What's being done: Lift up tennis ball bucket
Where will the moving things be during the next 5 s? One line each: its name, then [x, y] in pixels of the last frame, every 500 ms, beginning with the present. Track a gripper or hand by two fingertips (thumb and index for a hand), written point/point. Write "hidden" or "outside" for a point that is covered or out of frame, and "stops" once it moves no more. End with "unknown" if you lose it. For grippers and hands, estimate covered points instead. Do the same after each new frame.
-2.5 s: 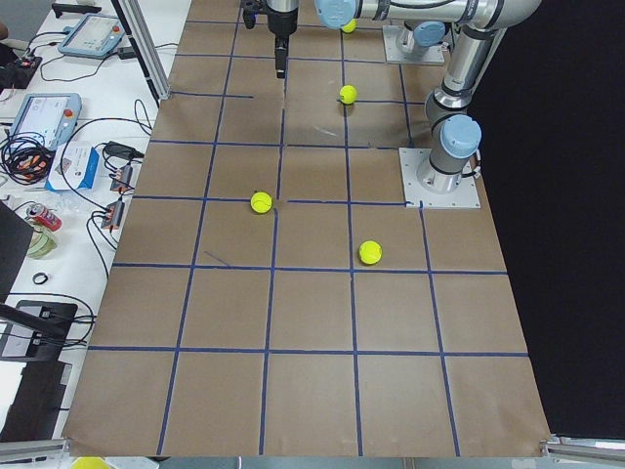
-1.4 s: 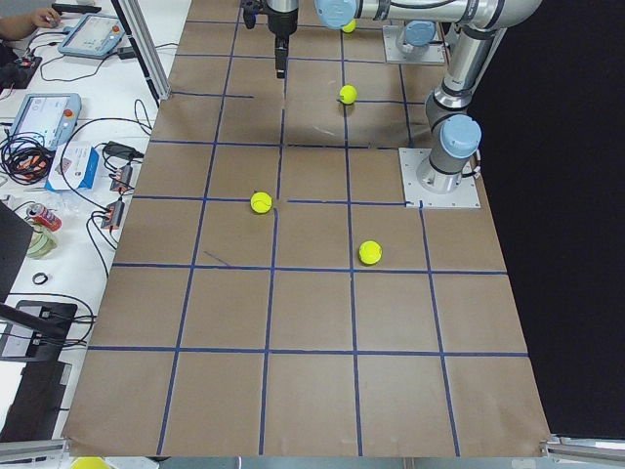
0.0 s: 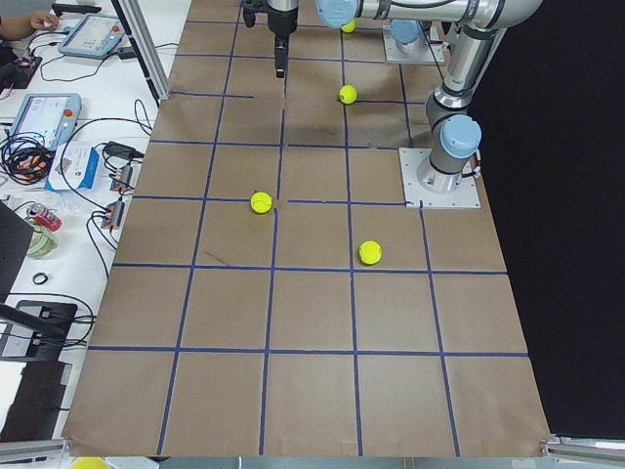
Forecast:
clear tennis ball can: hidden hidden hidden hidden hidden hidden [258, 37] [260, 53] [274, 89] [279, 105] [275, 105]
robot's right gripper: outside outside outside outside outside [251, 17]/[243, 9] [257, 50]/[245, 43] [271, 84]/[255, 80] [283, 116]/[267, 114] [290, 121]/[272, 119] [284, 99]/[261, 95]

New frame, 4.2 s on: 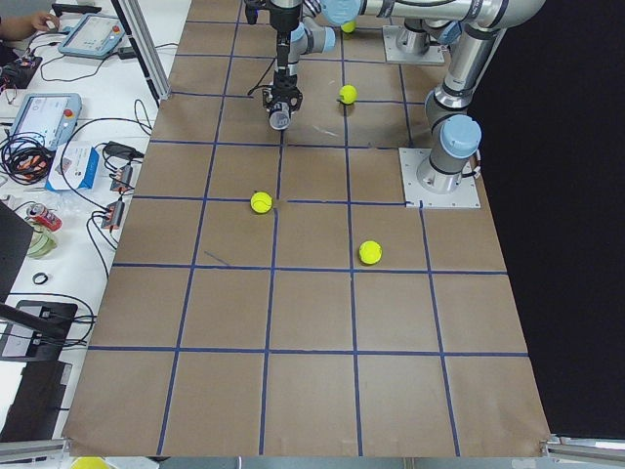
clear tennis ball can: [281, 106] [277, 105] [273, 105] stops
human hand: [47, 27]/[59, 25] [47, 27]/[60, 25] [48, 27]/[61, 24] [49, 27]/[61, 24] [51, 26]/[63, 24] [54, 25]/[67, 24] [57, 25]/[70, 24] [59, 24]/[73, 23] stops
robot's left gripper: [282, 76]/[283, 56] [283, 76]/[284, 56] [283, 77]/[284, 57] [282, 79]/[283, 59] [283, 81]/[284, 60] [287, 84]/[288, 63] [285, 86]/[288, 64] [278, 95]/[280, 72] [268, 111]/[270, 86] [268, 119]/[268, 94] [264, 128]/[264, 104]
robot's right gripper: [287, 120]/[271, 119] [291, 117]/[268, 114] [278, 73]/[256, 68] [282, 21]/[264, 15] outside outside outside stops

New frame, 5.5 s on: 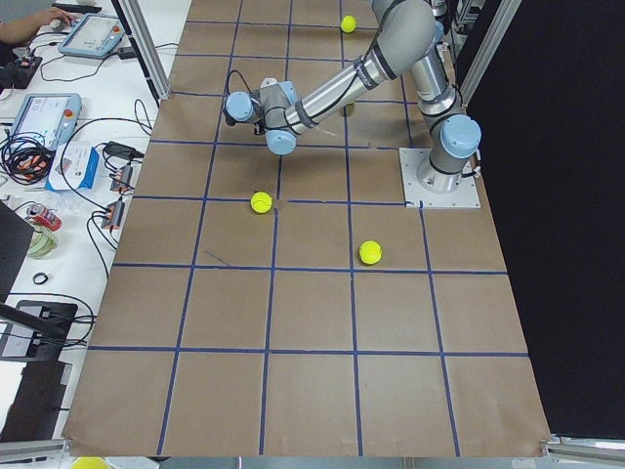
clear tennis ball can: [269, 105] [267, 84] [266, 64] [260, 66] [253, 75] [246, 84] [245, 89] [244, 94] stops
human hand: [62, 23]/[74, 19] [62, 22]/[73, 18] [62, 21]/[72, 18] [57, 16]/[66, 13] [51, 11]/[58, 7] [45, 5]/[50, 1] [47, 11]/[55, 6] [50, 17]/[60, 12] [52, 23]/[64, 18] stops
robot's left gripper: [264, 127]/[263, 107] [263, 104]/[262, 98] [263, 58]/[263, 56] [255, 36]/[255, 34] [244, 55]/[245, 54] [247, 63]/[247, 62] [247, 69]/[247, 68] [246, 73]/[247, 72] [245, 70]/[249, 66] [249, 67]/[256, 51] [280, 76]/[284, 58]

